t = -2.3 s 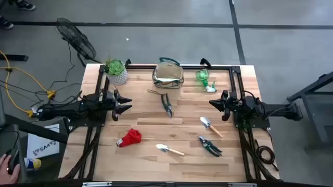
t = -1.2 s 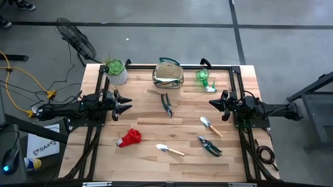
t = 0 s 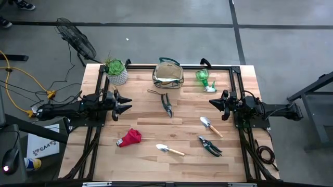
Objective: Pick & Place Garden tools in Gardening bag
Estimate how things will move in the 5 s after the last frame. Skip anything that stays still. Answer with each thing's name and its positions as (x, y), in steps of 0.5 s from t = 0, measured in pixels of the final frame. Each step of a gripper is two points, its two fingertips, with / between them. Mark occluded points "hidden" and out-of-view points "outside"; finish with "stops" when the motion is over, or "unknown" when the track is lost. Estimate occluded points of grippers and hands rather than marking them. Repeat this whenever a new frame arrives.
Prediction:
robot's left gripper: (132, 101)/(132, 106) (132, 101)/(132, 106) (131, 94)/(132, 98) (136, 93)/(138, 97) (147, 92)/(149, 98) (147, 89)/(148, 94) (148, 88)/(148, 94) (151, 88)/(151, 93) (150, 90)/(149, 95) (147, 94)/(147, 95) (145, 96)/(145, 96)

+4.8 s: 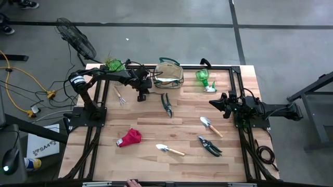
green pruning shears with wrist strap: (166, 105) (165, 105) (161, 106) (159, 101) (154, 97) (151, 91) (148, 84) (145, 76) (138, 65) (142, 62) (147, 60)
robot's left gripper: (147, 95)/(147, 95) (143, 95)/(143, 95) (143, 90)/(143, 90) (144, 86)/(144, 86) (145, 82)/(145, 82) (144, 76)/(144, 76) (142, 67)/(142, 67) (138, 58)/(138, 58) (134, 48)/(134, 48) (140, 45)/(140, 45) (144, 44)/(144, 44)

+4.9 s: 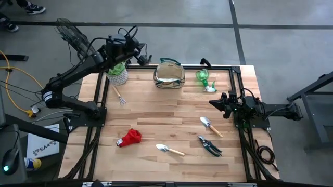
green pruning shears with wrist strap: (147, 60) (149, 62) (152, 65) (155, 68) (156, 68) (157, 67) (159, 66) stops
robot's left gripper: (144, 44)/(144, 44) (146, 44)/(146, 44) (149, 46)/(149, 46) (152, 50)/(152, 50) (153, 50)/(153, 50) (155, 51)/(155, 51) (156, 48)/(156, 48) (156, 47)/(156, 47) (154, 44)/(154, 44) (155, 46)/(155, 46) (156, 48)/(156, 48)

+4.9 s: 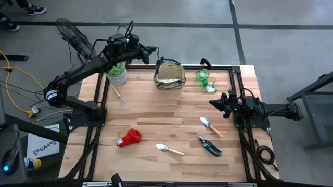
green pruning shears with wrist strap: (159, 64) (158, 65) (157, 66) (156, 67) (156, 68) (156, 69) (156, 69) (156, 70) stops
robot's left gripper: (156, 48)/(156, 48) (154, 49)/(154, 49) (151, 48)/(151, 48) (150, 49)/(150, 49) (150, 52)/(150, 52) (148, 53)/(148, 53) (149, 53)/(149, 53) (150, 55)/(150, 55) (150, 58)/(150, 58) (150, 58)/(150, 58) (151, 63)/(151, 63)

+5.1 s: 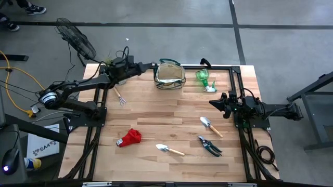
robot's left gripper: (152, 65)/(152, 65) (153, 66)/(153, 66) (151, 65)/(153, 65) (154, 72)/(155, 76) (146, 86)/(146, 91) (140, 98)/(139, 103) (139, 102)/(138, 108) (137, 102)/(137, 107) (136, 102)/(135, 108) (135, 97)/(135, 103) (135, 99)/(135, 104)

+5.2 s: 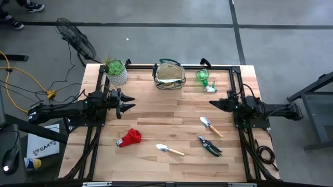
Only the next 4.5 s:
green pruning shears with broad blade: (210, 146) (210, 146) (210, 146) (210, 146) (210, 146) (210, 146) (210, 146) (211, 146) (213, 143) (214, 140)
robot's right gripper: (209, 102)/(209, 102) (210, 104)/(210, 104) (208, 111)/(208, 111) (217, 142)/(217, 142) (225, 153)/(225, 153) (220, 154)/(224, 151) (218, 154)/(224, 153) (216, 155)/(222, 154) (216, 155)/(221, 155) (218, 156)/(220, 156)

